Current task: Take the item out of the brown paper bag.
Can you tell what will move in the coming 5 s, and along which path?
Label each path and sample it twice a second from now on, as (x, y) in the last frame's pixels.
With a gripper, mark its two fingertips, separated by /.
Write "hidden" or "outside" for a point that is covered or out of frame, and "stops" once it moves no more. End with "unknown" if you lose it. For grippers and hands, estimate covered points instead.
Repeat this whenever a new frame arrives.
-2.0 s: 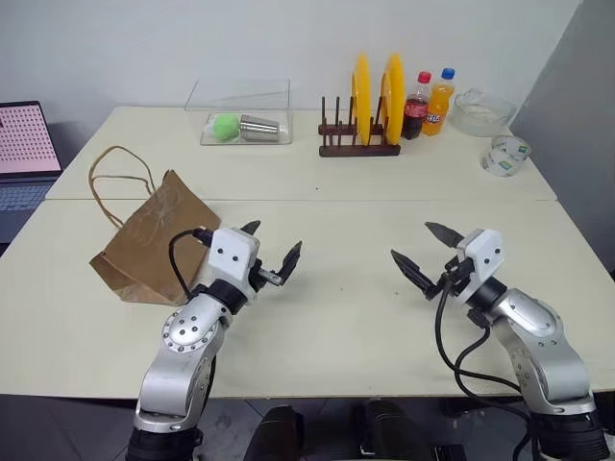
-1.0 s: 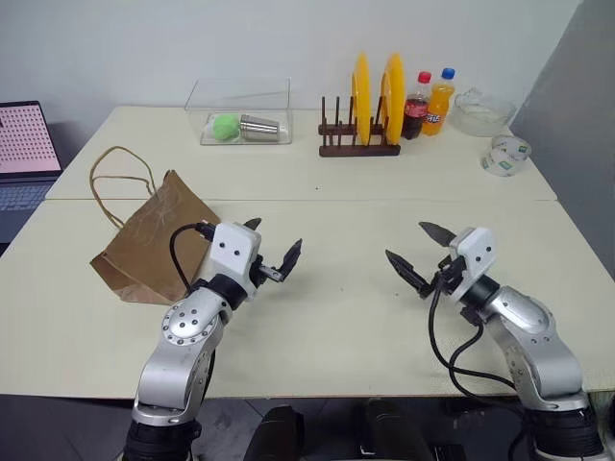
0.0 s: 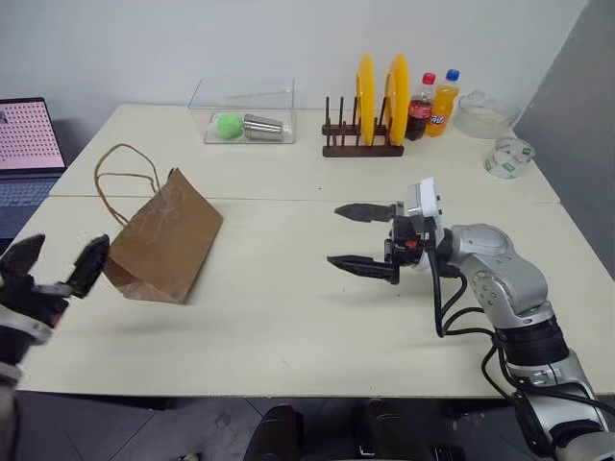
brown paper bag: (156, 240) (155, 240) (154, 240) (186, 224) (240, 196) (319, 207) (331, 220) (331, 207) (341, 200) stops
left gripper: (44, 234)/(108, 235) (79, 206)/(114, 207) (113, 177)/(121, 179) (163, 140)/(165, 144) (235, 96)/(237, 100) (343, 115)/(344, 120) (365, 132)/(366, 135) (369, 118)/(370, 122) (377, 104)/(378, 108) (378, 103)/(379, 108) (366, 111)/(367, 116)
right gripper: (334, 211)/(327, 258) (334, 208)/(325, 258) (333, 205)/(324, 257) (352, 216)/(340, 267) (383, 232)/(365, 280) (423, 238)/(390, 275) (437, 230)/(399, 266) (439, 230)/(400, 264) (440, 230)/(400, 265) (438, 231)/(398, 264) (433, 231)/(394, 265)

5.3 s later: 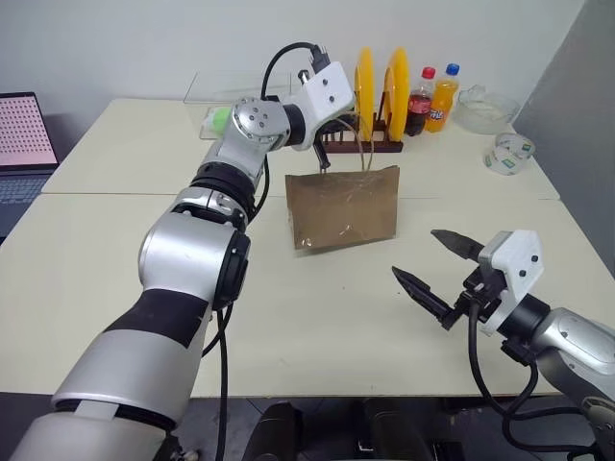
brown paper bag: (343, 205) (343, 204) (342, 211) (337, 211) (338, 217) (341, 224) (351, 247) (361, 272) (365, 281) stops
left gripper: (358, 115)/(360, 120) (352, 109)/(363, 122) (334, 121)/(353, 153) (296, 146)/(311, 180) (283, 184)/(302, 216) (277, 224)/(304, 255) (271, 258)/(303, 292) (314, 281)/(323, 336) (354, 308)/(344, 367) (321, 279)/(316, 339) (341, 288)/(331, 344)
right gripper: (430, 231)/(391, 266) (425, 230)/(387, 267) (416, 227)/(381, 268) (408, 197)/(390, 226) (403, 202)/(392, 221) (398, 217)/(392, 228) (396, 245)/(394, 251) (410, 277)/(406, 308) (432, 301)/(424, 354) (412, 303)/(400, 356) (413, 308)/(396, 358)

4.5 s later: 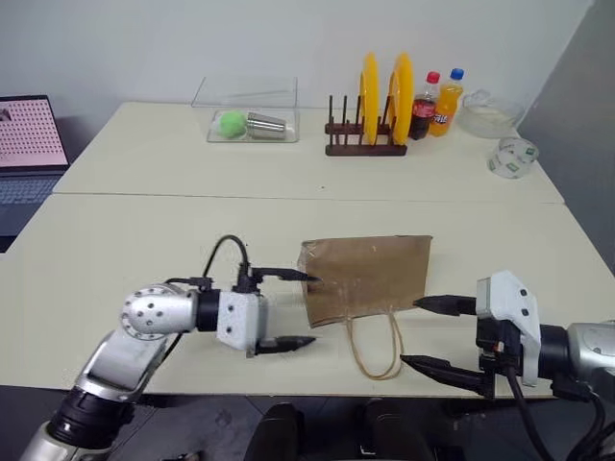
brown paper bag: (365, 281) (367, 282) (369, 282) (369, 282) (369, 282) (369, 282) (369, 282) (369, 281) (372, 255) (377, 253) (379, 249)
left gripper: (321, 279)/(316, 339) (341, 288)/(331, 344) (360, 296)/(346, 350) (371, 303)/(354, 352) (374, 306)/(357, 354) (377, 315)/(363, 352) (380, 326)/(371, 350) (383, 329)/(381, 333) (391, 261)/(391, 266) (390, 245)/(389, 248) (393, 201)/(392, 204)
right gripper: (412, 303)/(400, 356) (413, 308)/(396, 358) (414, 313)/(393, 360) (419, 316)/(398, 363) (422, 317)/(401, 364) (424, 318)/(403, 366) (426, 320)/(405, 368) (428, 326)/(409, 376) (406, 321)/(395, 376) (373, 350)/(371, 362) (365, 353)/(365, 357)

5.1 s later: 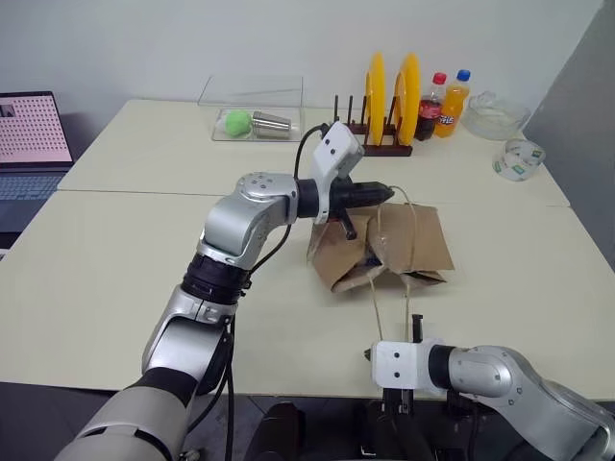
brown paper bag: (380, 248) (376, 235) (375, 232) (374, 230) (376, 227) (378, 228) (379, 233) (376, 229) (368, 214) stops
white bottle with blue label: (371, 256) (371, 251) (370, 247) (369, 244) (371, 243) (370, 244) (370, 246) (368, 234) (379, 208) (416, 228) (453, 248)
left gripper: (394, 191)/(393, 194) (386, 123)/(386, 126) (396, 132)/(396, 135) (406, 140)/(406, 144) (410, 136)/(410, 140) (413, 132)/(413, 136) (412, 130)/(412, 134) (393, 132)/(393, 136) (373, 129)/(373, 133) (371, 130)/(371, 134) (369, 132)/(369, 136)
right gripper: (364, 352)/(365, 356) (363, 355)/(363, 359) (371, 297)/(366, 320) (379, 238)/(368, 281) (383, 227)/(358, 256) (378, 226)/(359, 254) (368, 230)/(362, 262) (365, 216)/(362, 252) (379, 183)/(374, 234) (420, 202)/(409, 248) (461, 222)/(444, 262)

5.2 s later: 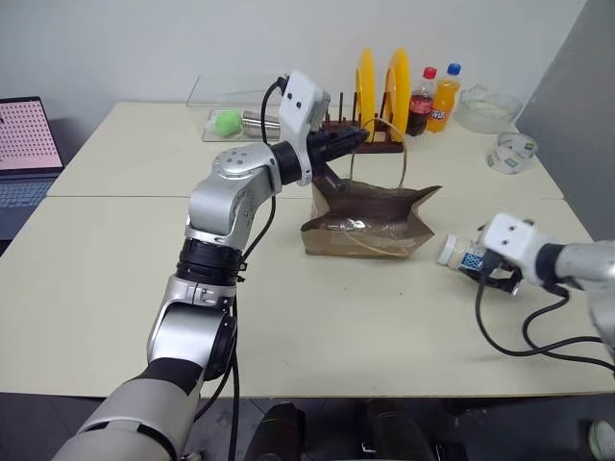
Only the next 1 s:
left gripper: (368, 133)/(368, 136) (316, 122)/(330, 140) (232, 115)/(266, 143)
right gripper: (478, 230)/(458, 268) (463, 200)/(430, 241) (446, 198)/(398, 230)

